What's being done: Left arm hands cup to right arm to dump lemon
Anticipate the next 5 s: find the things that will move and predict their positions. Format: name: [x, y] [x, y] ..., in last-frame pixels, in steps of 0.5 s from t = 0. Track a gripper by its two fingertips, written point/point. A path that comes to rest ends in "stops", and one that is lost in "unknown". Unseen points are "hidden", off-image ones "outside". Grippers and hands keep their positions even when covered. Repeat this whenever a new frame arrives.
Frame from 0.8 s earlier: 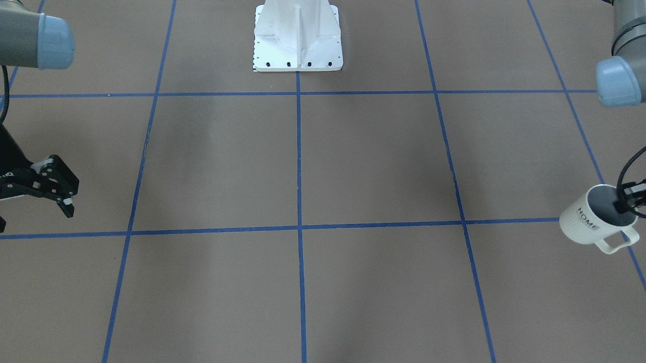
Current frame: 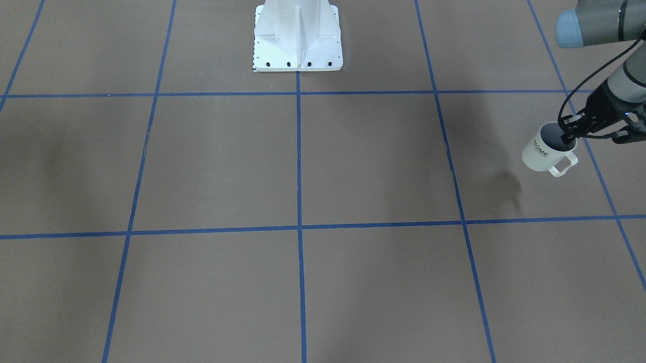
white HOME mug: [549, 148] [535, 142] [530, 140] stops
robot's left gripper: [566, 141]/[564, 142] [547, 132]/[545, 132] [551, 129]/[530, 131] [570, 130]/[536, 127] outside/[608, 135] outside outside outside outside outside outside

